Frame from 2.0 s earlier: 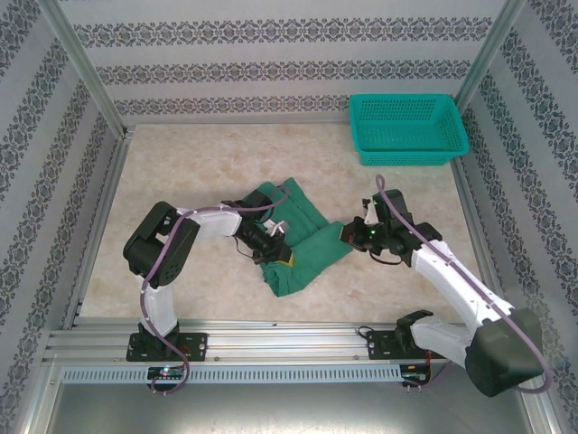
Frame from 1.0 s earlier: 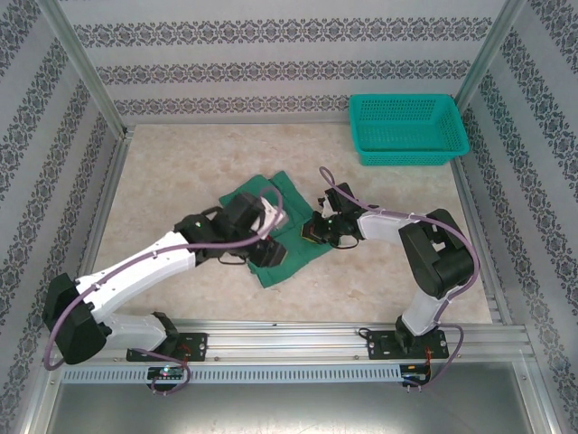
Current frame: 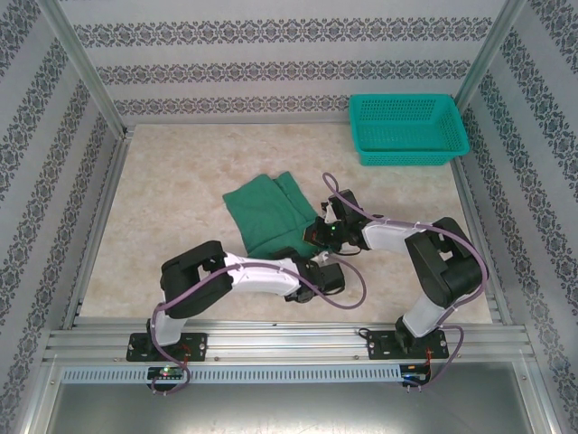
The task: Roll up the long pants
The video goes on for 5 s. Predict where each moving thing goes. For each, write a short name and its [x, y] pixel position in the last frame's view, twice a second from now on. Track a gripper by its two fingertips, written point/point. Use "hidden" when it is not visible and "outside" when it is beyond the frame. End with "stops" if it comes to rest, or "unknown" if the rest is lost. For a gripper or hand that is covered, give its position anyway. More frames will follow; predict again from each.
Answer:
green long pants: [277, 226] [286, 235] [295, 245] [297, 249] [294, 250] [289, 247] [284, 243] [280, 241] [280, 242] [278, 240] [281, 234]
robot's left gripper: [282, 254]/[289, 271] [283, 256]/[284, 257] [292, 270]/[293, 271] [308, 271]/[309, 272] [296, 267]/[297, 266] [297, 260]/[298, 260] [289, 257]/[293, 257] [278, 249]/[283, 252] [281, 266]/[282, 267] [286, 265]/[295, 281] [278, 253]/[289, 273]
robot's right gripper: [305, 240]/[305, 240] [313, 233]/[313, 233] [344, 215]/[359, 226] [348, 222]/[363, 233] [350, 221]/[362, 229] [322, 231]/[323, 231] [295, 227]/[296, 227] [291, 227]/[291, 227] [296, 230]/[297, 230] [294, 236]/[295, 236] [297, 238]/[298, 238]

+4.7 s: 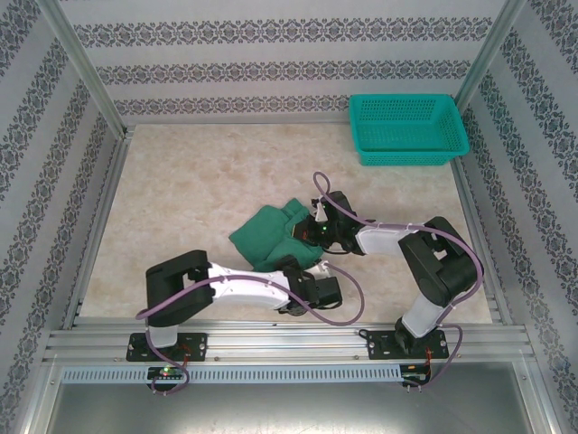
green long pants: [277, 239] [283, 231] [289, 223] [304, 241] [319, 260] [318, 250] [309, 244] [300, 237] [295, 233] [310, 200] [354, 122]
robot's left gripper: [286, 262]/[296, 281] [271, 247]/[283, 267] [285, 253]/[285, 254] [304, 270]/[305, 272] [317, 277]/[318, 277] [308, 260]/[309, 259] [296, 256]/[297, 255] [291, 252]/[291, 251] [285, 244]/[286, 242] [252, 164]/[257, 162] [256, 223]/[259, 221]
robot's right gripper: [294, 237]/[294, 237] [298, 235]/[299, 235] [307, 226]/[308, 226] [329, 212]/[343, 222] [350, 215]/[366, 226] [353, 218]/[369, 228] [320, 235]/[345, 244] [292, 234]/[319, 238] [292, 229]/[296, 230] [314, 211]/[321, 213] [357, 114]/[362, 120]

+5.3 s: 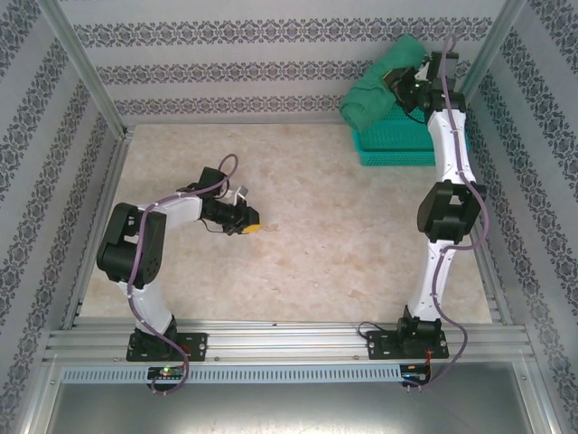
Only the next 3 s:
green long pants: [382, 84] [385, 104] [400, 134] stops
robot's left gripper: [259, 227]/[262, 225] [265, 225]/[267, 224] [263, 227]/[266, 225] [221, 180]/[232, 178] [158, 215]/[192, 210] [161, 206]/[193, 203] [172, 205]/[203, 206]
robot's right gripper: [385, 81]/[389, 87] [391, 103]/[394, 109] [400, 119]/[415, 142] [337, 117]/[371, 119] [336, 198]/[370, 188] [369, 217]/[405, 214] [381, 213]/[414, 214]

